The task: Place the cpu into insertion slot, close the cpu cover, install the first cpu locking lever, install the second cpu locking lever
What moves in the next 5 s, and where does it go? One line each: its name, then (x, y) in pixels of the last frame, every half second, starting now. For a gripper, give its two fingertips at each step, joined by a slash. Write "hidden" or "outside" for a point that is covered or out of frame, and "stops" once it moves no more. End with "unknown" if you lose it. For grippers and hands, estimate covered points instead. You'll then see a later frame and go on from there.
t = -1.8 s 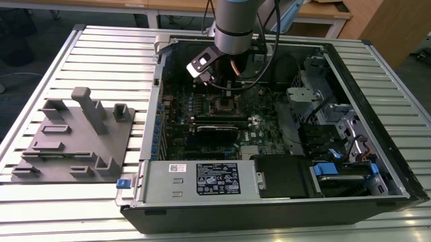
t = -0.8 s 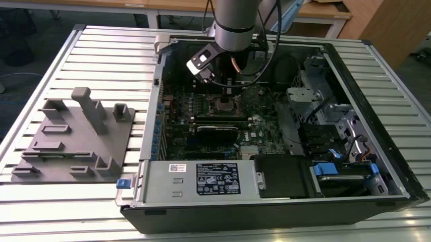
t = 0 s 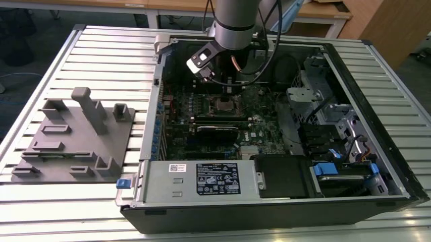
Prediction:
gripper: (225, 105)/(225, 105) (225, 104)/(225, 104) (225, 104)/(225, 104) (225, 104)/(225, 104) (225, 104)/(225, 104) (225, 102)/(225, 102) (225, 102)/(225, 102) (225, 101)/(225, 101) (226, 98)/(226, 98) (226, 96)/(226, 96) (226, 93)/(226, 93)

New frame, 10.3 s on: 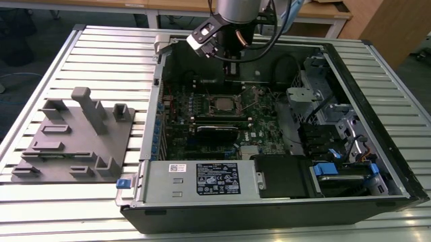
gripper: (227, 91)/(227, 91) (228, 91)/(228, 91) (229, 91)/(229, 90) (231, 91)/(231, 91) (234, 91)/(234, 90) (237, 90)/(237, 90) (241, 90)/(241, 90) (245, 90)/(245, 90) (250, 90)/(250, 90) (253, 90)/(253, 90) (257, 90)/(257, 90)

